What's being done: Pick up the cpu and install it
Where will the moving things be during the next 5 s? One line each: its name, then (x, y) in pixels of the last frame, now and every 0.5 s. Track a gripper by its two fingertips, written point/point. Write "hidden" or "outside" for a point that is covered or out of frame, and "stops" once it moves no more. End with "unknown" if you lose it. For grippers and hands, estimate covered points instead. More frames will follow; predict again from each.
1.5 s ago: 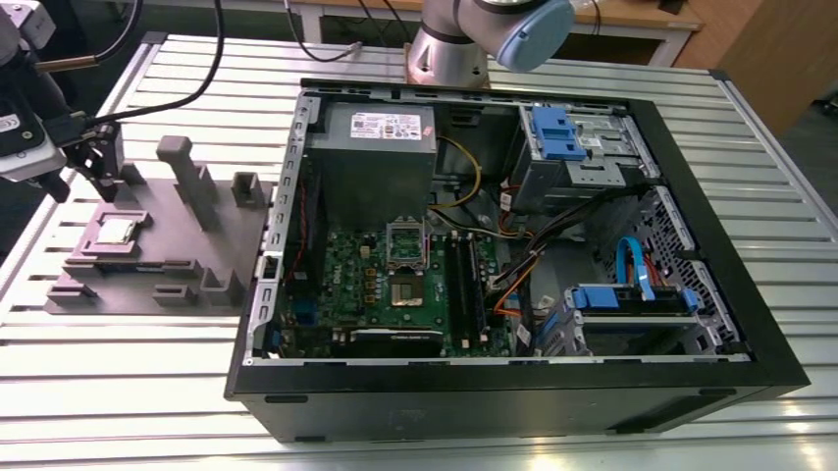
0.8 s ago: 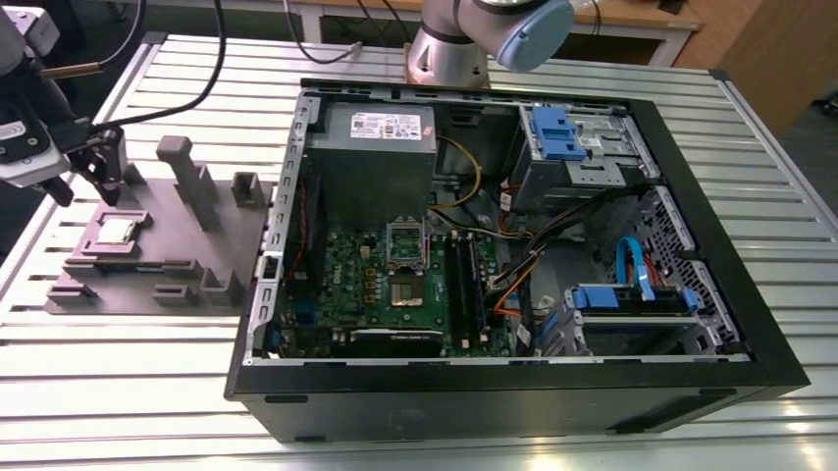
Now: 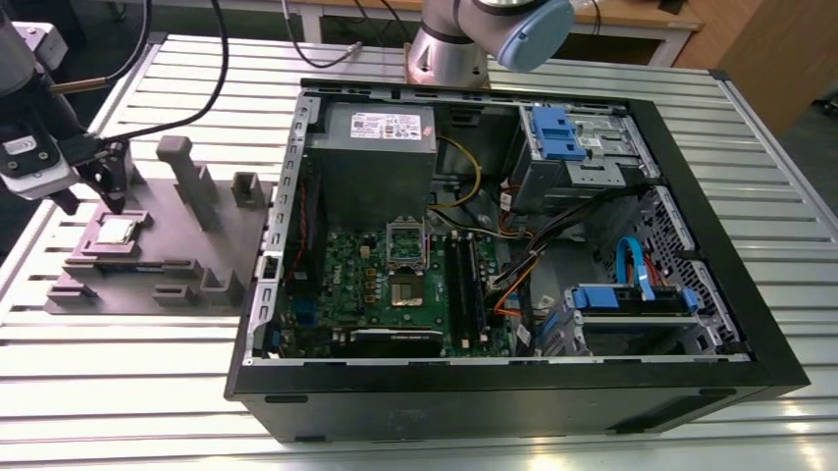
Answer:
gripper: (122, 218)/(80, 220) (126, 223)/(84, 225) (129, 228)/(89, 230) (131, 230)/(91, 231) (131, 230)/(91, 232) (136, 229)/(84, 231) (139, 234)/(88, 235) (141, 236)/(90, 237) stops

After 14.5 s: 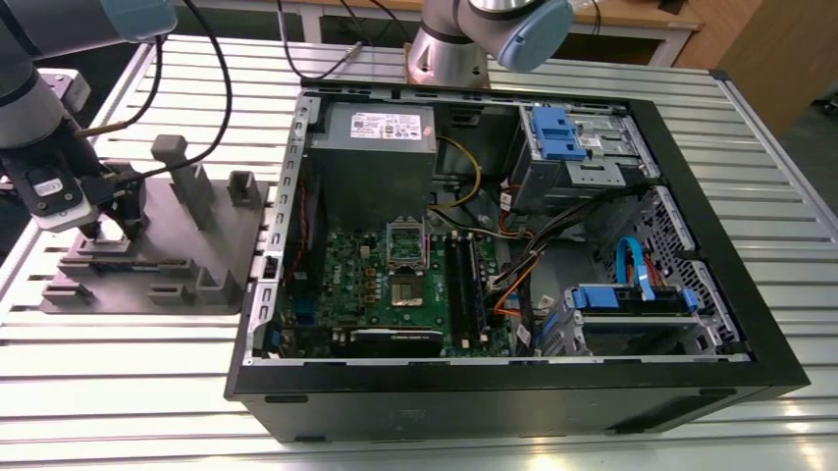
silver CPU chip: (111, 229) (111, 229) (111, 229) (111, 229) (111, 229) (111, 229) (110, 227) (107, 225) (103, 221) (99, 217) (97, 215)
gripper: (136, 241)/(99, 242) (136, 241)/(99, 243) (136, 241)/(99, 243) (135, 241)/(98, 242) (135, 241)/(98, 242) (133, 241)/(101, 242) (133, 241)/(100, 242) (131, 239)/(98, 240) (128, 235)/(95, 236) (124, 229)/(90, 231) (122, 227)/(88, 228)

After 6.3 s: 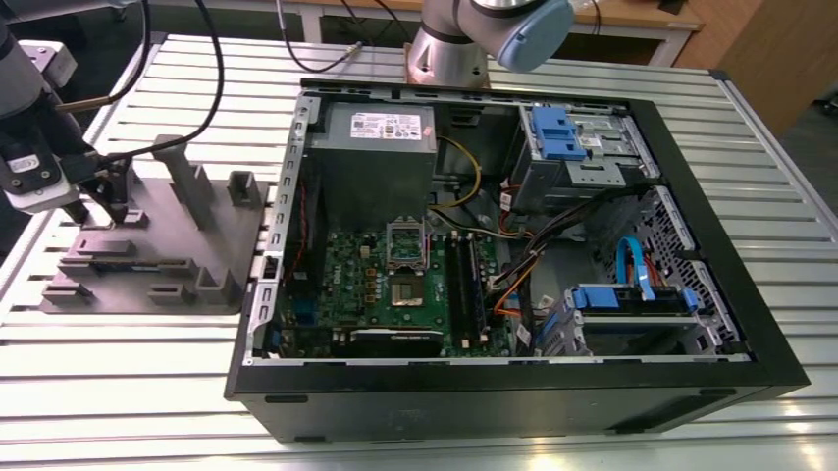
silver CPU chip: (97, 215) (94, 210) (91, 207) (89, 204) (86, 202) (84, 199) (82, 197) (81, 195) stops
gripper: (122, 227)/(89, 227) (120, 224)/(86, 224) (117, 220)/(82, 220) (115, 217)/(80, 217) (112, 214)/(77, 215) (110, 212)/(75, 212) (109, 210)/(73, 210) (107, 208)/(71, 208) stops

